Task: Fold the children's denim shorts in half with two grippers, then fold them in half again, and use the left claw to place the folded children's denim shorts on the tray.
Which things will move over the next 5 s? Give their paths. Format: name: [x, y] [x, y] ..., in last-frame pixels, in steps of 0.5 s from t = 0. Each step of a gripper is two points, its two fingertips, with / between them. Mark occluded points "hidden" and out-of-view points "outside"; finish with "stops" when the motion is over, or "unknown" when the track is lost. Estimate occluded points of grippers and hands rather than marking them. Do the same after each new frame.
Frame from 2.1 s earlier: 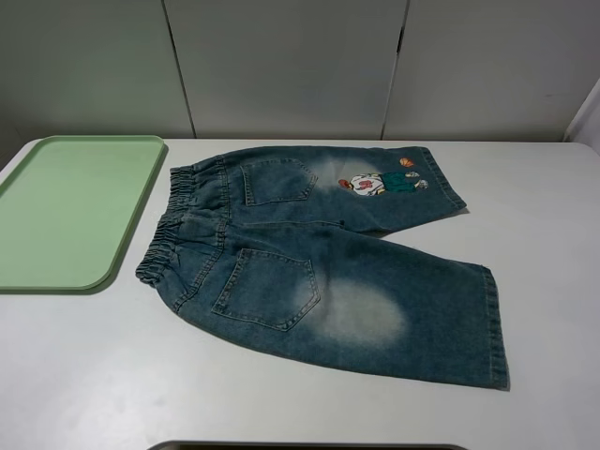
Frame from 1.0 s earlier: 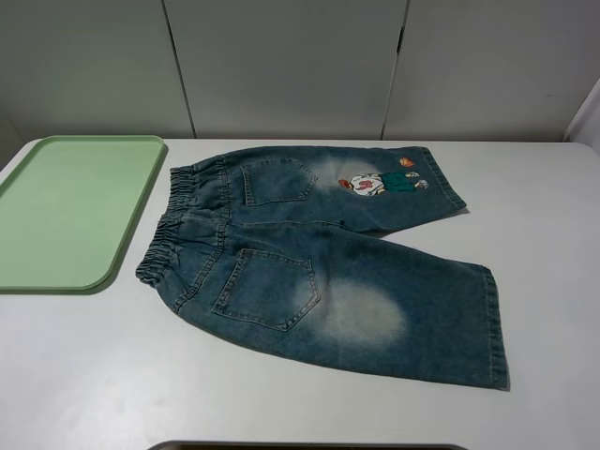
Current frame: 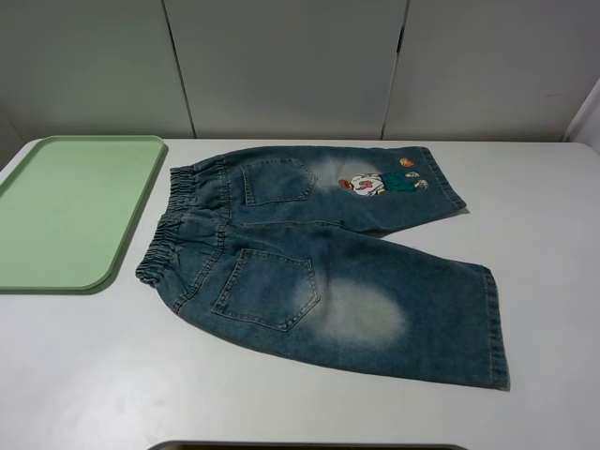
left gripper: outside outside [41, 245]/[41, 242] [89, 259]/[90, 255] [136, 273]/[139, 268] [164, 278]/[168, 272] [165, 274]/[170, 267] [169, 268]/[174, 262] [172, 266]/[176, 260] [170, 271]/[175, 264] [166, 288]/[168, 281]
right gripper: outside outside [564, 299]/[565, 295] [535, 323]/[534, 315] [506, 347]/[503, 336] [491, 370]/[484, 347] [493, 392]/[479, 347] [487, 396]/[478, 336] [483, 380]/[475, 336] [474, 352]/[472, 343] [474, 352]/[472, 343]

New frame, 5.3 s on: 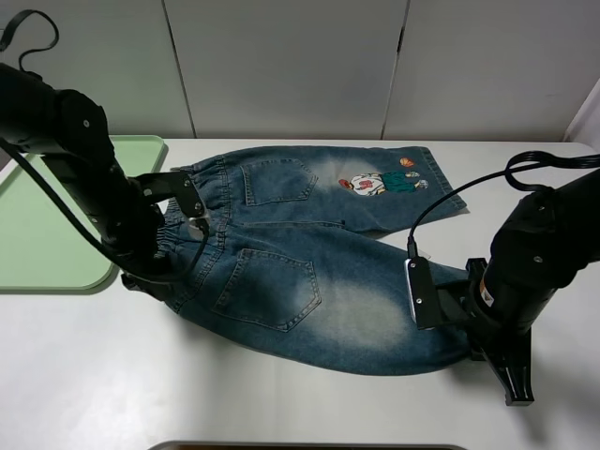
children's denim shorts: [318, 261] [318, 261] [319, 262] [317, 267] [308, 246] [289, 225] [260, 210] [245, 215] [254, 217] [252, 223] [252, 224]
left gripper: [163, 297]/[165, 290] [140, 294]/[147, 276] [152, 286]/[157, 276] [157, 287]/[160, 280] [142, 236]/[145, 229] [114, 218]/[117, 211] [75, 211]/[78, 204] [75, 229]/[79, 223] [112, 250]/[116, 245] [113, 250]/[117, 243] [111, 240]/[118, 231]
right gripper: [474, 352]/[472, 343] [474, 352]/[472, 343] [474, 352]/[472, 343] [480, 348]/[478, 340] [492, 297]/[491, 289] [473, 197]/[472, 190] [427, 143]/[426, 136] [395, 123]/[394, 115] [407, 139]/[405, 131] [399, 166]/[397, 157] [390, 169]/[388, 153]

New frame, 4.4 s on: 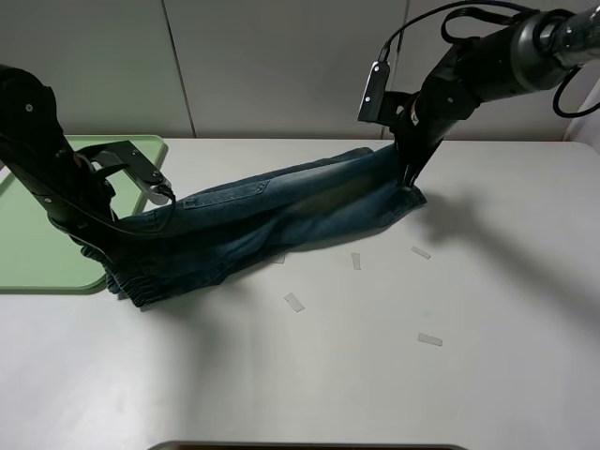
left gripper: [112, 250]/[116, 245] [113, 246]/[121, 237] [102, 215]/[109, 206] [92, 184]/[98, 175] [76, 137]/[82, 125] outside outside outside outside outside outside
right gripper: [401, 164]/[399, 157] [392, 174]/[388, 157] [385, 147]/[387, 134] [378, 119]/[387, 110] [382, 72]/[399, 68] outside outside outside outside outside outside

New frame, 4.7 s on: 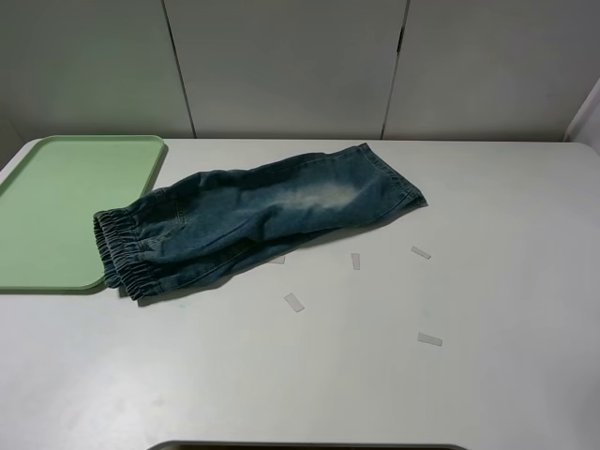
children's denim shorts: [252, 218] [252, 218] [252, 218] [252, 218] [252, 218] [252, 218] [252, 218] [252, 218] [254, 220] [268, 219] [283, 216]
right gripper: outside outside [394, 157]/[412, 150] [394, 144]/[425, 135] [393, 143]/[438, 140] [379, 158]/[426, 159] [382, 177]/[424, 178] [370, 175]/[409, 182] [381, 186]/[398, 185] [406, 181]/[412, 177] [403, 161]/[408, 158]

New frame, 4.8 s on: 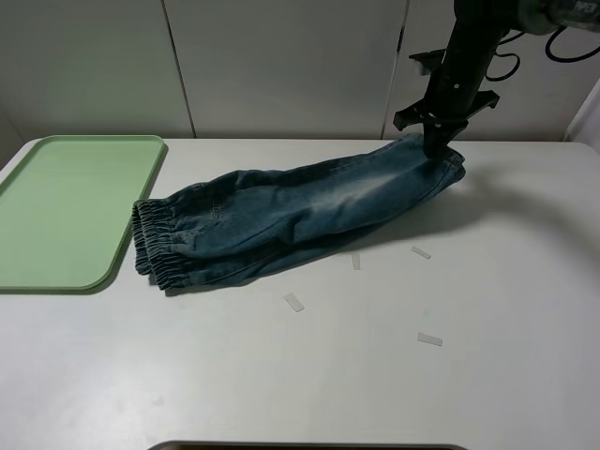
children's denim shorts: [289, 215] [275, 219] [260, 223] [246, 227] [238, 231] [231, 235] [226, 237] stops
right gripper: [430, 157]/[435, 154] [362, 168]/[368, 165] [294, 179]/[301, 177] [226, 191]/[233, 189] [160, 195]/[196, 195] [93, 199]/[160, 201] [92, 202]/[167, 197] [182, 203]/[237, 181] [218, 204]/[268, 183] [217, 208]/[259, 190] [228, 213]/[250, 199]

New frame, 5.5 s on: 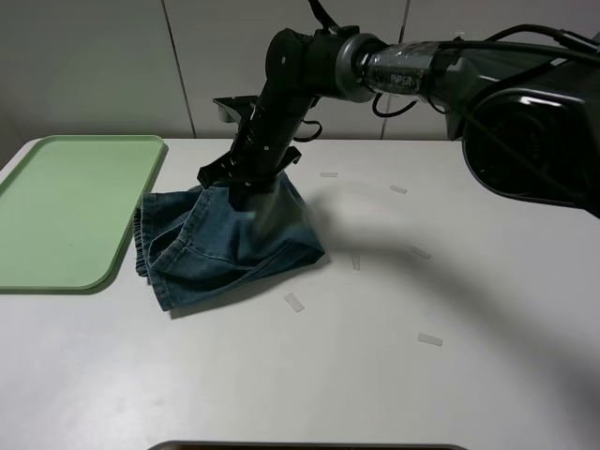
children's denim shorts: [226, 237] [214, 235] [208, 242] stops
right gripper: [236, 210]/[243, 204] [170, 190]/[176, 185] [122, 192]/[149, 185] [98, 201]/[155, 187] [209, 128]/[269, 108] outside outside outside outside outside outside

